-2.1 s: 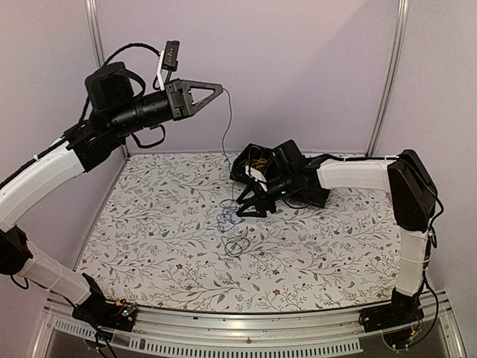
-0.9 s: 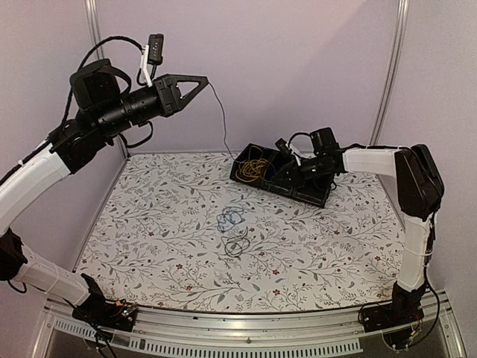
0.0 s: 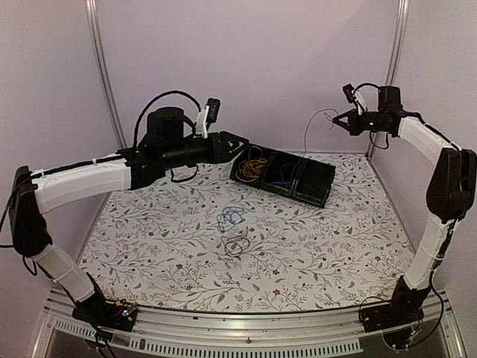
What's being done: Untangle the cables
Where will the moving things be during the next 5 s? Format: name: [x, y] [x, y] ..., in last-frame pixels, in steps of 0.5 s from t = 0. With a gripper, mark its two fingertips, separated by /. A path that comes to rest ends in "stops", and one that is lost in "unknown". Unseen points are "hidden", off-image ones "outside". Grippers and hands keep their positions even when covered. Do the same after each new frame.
black cable: [308, 137] [317, 128] [324, 128] [323, 149] [314, 165] [307, 175] stops
robot's left gripper: [239, 144]/[248, 144] [239, 146]/[248, 145] [240, 145]/[249, 144] [240, 148]/[249, 147] [240, 154]/[249, 153] [239, 157]/[248, 156] [240, 156]/[248, 155] [239, 156]/[248, 155] [238, 160]/[246, 158] stops
robot's right gripper: [334, 120]/[335, 120] [342, 102]/[342, 101] [345, 95]/[345, 95] [339, 126]/[339, 126] [326, 158]/[327, 158] [317, 176]/[320, 175] [319, 164]/[326, 161] [294, 174]/[300, 167] [284, 186]/[290, 178] [289, 182]/[290, 182] [294, 170]/[295, 170]

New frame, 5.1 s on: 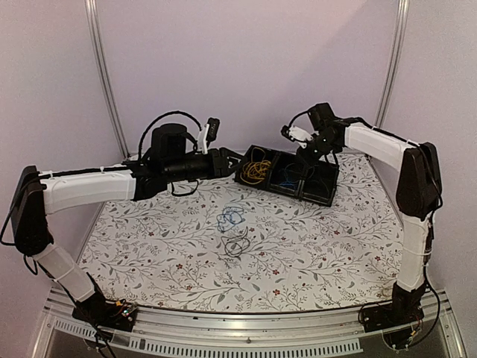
black cable: [236, 244] [236, 244] [236, 244] [236, 244] [236, 244] [236, 244] [238, 232] [240, 220] [242, 214] [246, 208] [249, 194]
robot's left gripper: [237, 162]/[246, 160] [238, 163]/[246, 161] [238, 164]/[246, 161] [223, 191]/[233, 190] [208, 232]/[217, 232] [220, 246]/[225, 245] [229, 233]/[229, 233] [231, 214]/[231, 214] [225, 212]/[226, 212] [234, 200]/[240, 200] [217, 216]/[227, 217]
robot's right gripper: [300, 160]/[300, 160] [318, 172]/[319, 171] [311, 188]/[314, 186] [311, 163]/[317, 157] [259, 225]/[260, 212] [250, 228]/[251, 213] [252, 228]/[252, 211] [247, 220]/[248, 206] [256, 206]/[256, 206] [254, 200]/[254, 200] [257, 187]/[257, 186]

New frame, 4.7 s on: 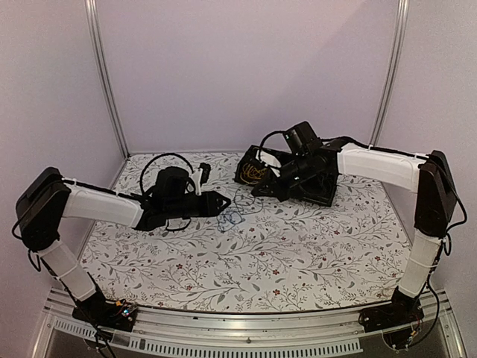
black cable: [247, 201] [251, 188] [254, 190] [252, 195] [251, 201] [253, 213] [260, 209] [266, 204] [298, 168] [315, 159] [317, 166]
robot's left gripper: [223, 203]/[231, 202] [231, 209]/[240, 211] [244, 194]/[244, 194] [228, 184]/[228, 184] [241, 181]/[241, 181] [247, 191]/[247, 191] [256, 185]/[256, 185] [256, 181]/[256, 181] [251, 185]/[257, 188] [248, 187]/[255, 190] [242, 196]/[250, 199]
robot's right gripper: [254, 193]/[254, 193] [257, 182]/[258, 182] [259, 180]/[259, 180] [286, 172]/[287, 171] [309, 176]/[310, 175] [289, 192]/[293, 180] [272, 207]/[273, 193] [269, 201]/[269, 201] [307, 163]/[307, 163] [329, 148]/[329, 148] [332, 164]/[332, 164]

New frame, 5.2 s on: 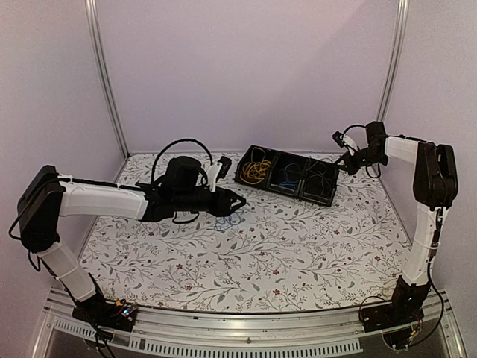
black cable: [317, 171] [318, 175] [319, 179] [320, 182] [320, 182] [320, 182] [320, 182] hidden hidden [320, 182] [320, 182]
blue cable: [229, 219] [229, 219] [229, 219] [229, 219] [231, 222] [233, 228] [229, 213] [216, 194] [201, 176] [216, 157] [219, 165]
robot's left gripper: [236, 199]/[244, 202] [227, 201]/[236, 203] [213, 211]/[224, 212] [213, 226]/[216, 226] [223, 206]/[223, 206] [223, 187]/[223, 187] [225, 170]/[225, 170] [196, 84]/[196, 84] [191, 90]/[191, 90] [203, 99]/[203, 99] [207, 101]/[207, 101]
robot's right gripper: [335, 166]/[335, 166] [330, 168]/[330, 168] [324, 176]/[325, 169] [322, 168]/[326, 155] [280, 177]/[283, 161] [256, 202]/[255, 186] [232, 210]/[231, 199] [229, 219]/[229, 219] [237, 228]/[237, 223] [237, 208]/[234, 198] [235, 208]/[232, 200]

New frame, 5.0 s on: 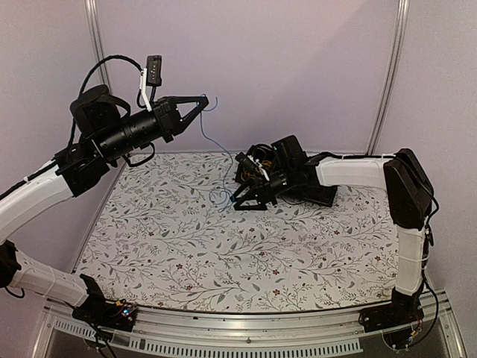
blue cable: [219, 166] [218, 164] [218, 163] [218, 162] [221, 161] [223, 160] [226, 138] [222, 105] [211, 207] [263, 167] [266, 207]
robot's left gripper: [207, 101]/[207, 101] [207, 100]/[207, 100] [208, 99]/[208, 99] [210, 100]/[210, 100] [211, 99]/[211, 99] [216, 98]/[216, 98] [219, 82]/[219, 82] [199, 15]/[199, 15] [233, 66]/[233, 66] [262, 109]/[262, 109] [269, 122]/[269, 122]
robot's right gripper: [235, 208]/[232, 200] [231, 207]/[230, 201] [227, 206]/[229, 202] [224, 204]/[229, 202] [225, 202]/[230, 201] [225, 206]/[231, 207] [233, 204]/[238, 206] [237, 208]/[242, 209] [246, 206]/[251, 204] [288, 158]/[292, 149] [282, 170]/[279, 156]

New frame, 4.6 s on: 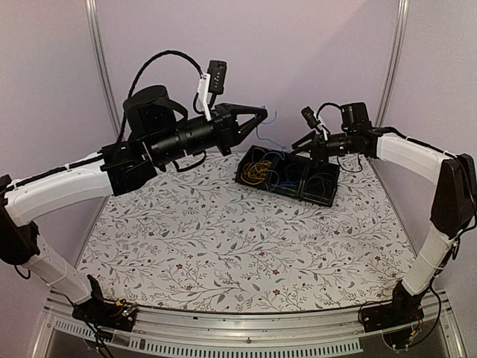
blue cable: [271, 159] [265, 214] [267, 197] [266, 196] [263, 202] [264, 198] [272, 188] [277, 172] [289, 156] [286, 173] [293, 178]
robot's left gripper: [265, 112]/[265, 112] [269, 122]/[269, 122] [267, 123]/[267, 123] [267, 124]/[267, 124] [265, 124]/[265, 124] [264, 124]/[264, 124] [262, 123]/[262, 123] [249, 131]/[259, 134] [232, 138]/[243, 140] [231, 144]/[241, 146] [230, 148]/[240, 150]
robot's right gripper: [288, 158]/[292, 148] [281, 172]/[277, 157] [275, 183]/[269, 168] [283, 175]/[283, 163] [271, 196]/[264, 182] [283, 184]/[280, 170] [269, 198]/[266, 190] [285, 141]/[285, 141] [291, 133]/[291, 132] [292, 163]/[293, 163] [293, 182]/[295, 168]

